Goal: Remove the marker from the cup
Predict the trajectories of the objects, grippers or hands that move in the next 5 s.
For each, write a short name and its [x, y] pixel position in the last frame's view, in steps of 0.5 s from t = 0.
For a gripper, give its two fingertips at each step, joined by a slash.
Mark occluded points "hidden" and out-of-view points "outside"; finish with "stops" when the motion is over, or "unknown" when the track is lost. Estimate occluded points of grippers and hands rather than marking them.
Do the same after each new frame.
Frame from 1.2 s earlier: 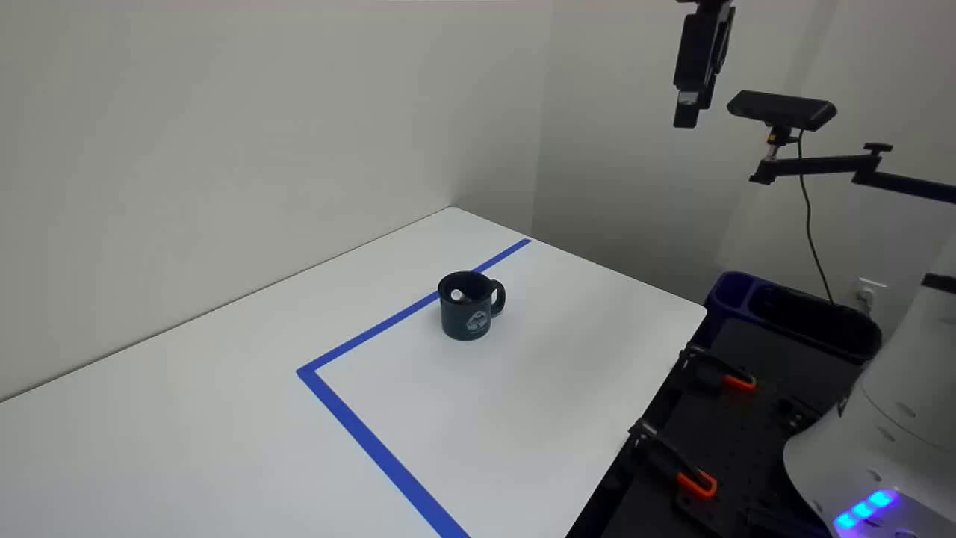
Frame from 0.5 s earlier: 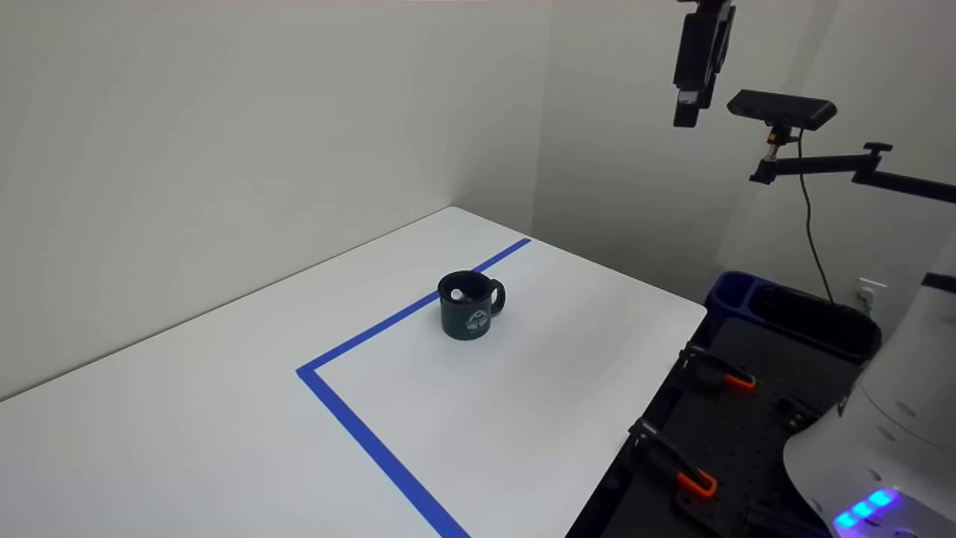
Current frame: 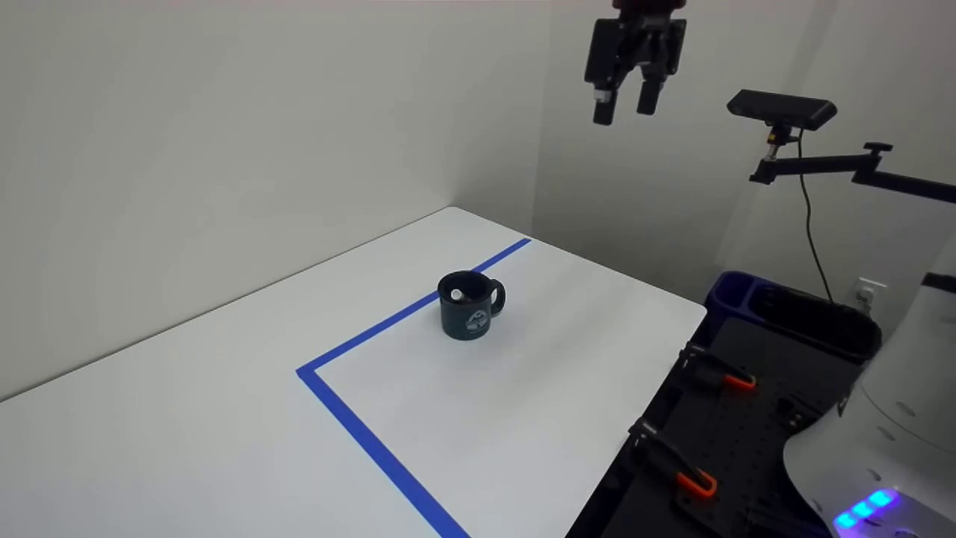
gripper: [643, 113]/[605, 123] [535, 167]/[478, 167] [501, 228]/[445, 222] [493, 260]/[442, 251] [497, 279]/[448, 272] [492, 278]/[445, 271] [483, 280]/[438, 273] [478, 290]/[446, 286] [474, 296]/[454, 294] [473, 302]/[461, 301] [467, 296]/[457, 296]

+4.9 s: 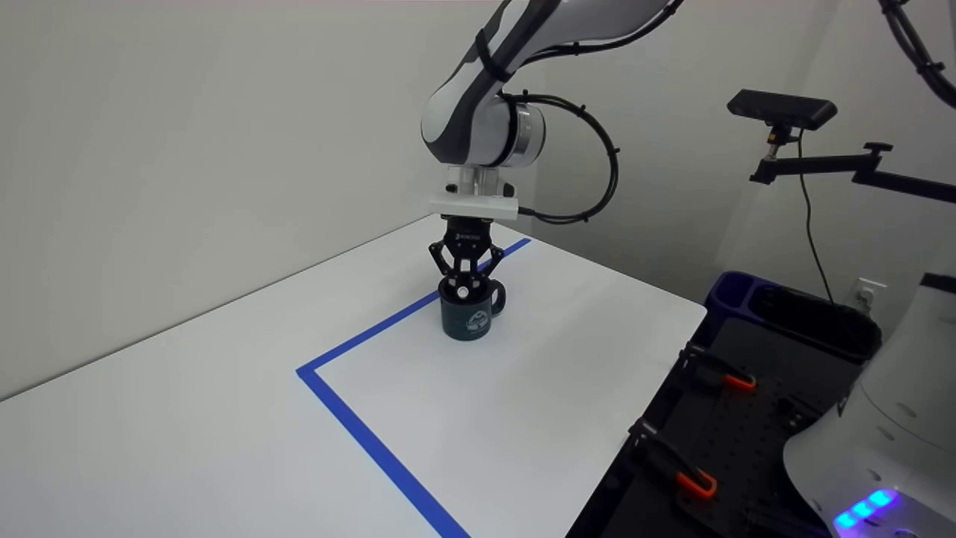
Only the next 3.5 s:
white marker with red cap: [466, 300] [455, 272] [465, 275] [506, 313] [506, 320] [497, 338] [497, 350] [497, 350]
gripper: [468, 299]/[459, 298] [457, 270]/[446, 268] [463, 274]/[452, 273] [505, 318]/[495, 316] [505, 326]/[496, 323] [495, 344]/[486, 341] [497, 350]/[478, 343] [494, 320]/[450, 304]

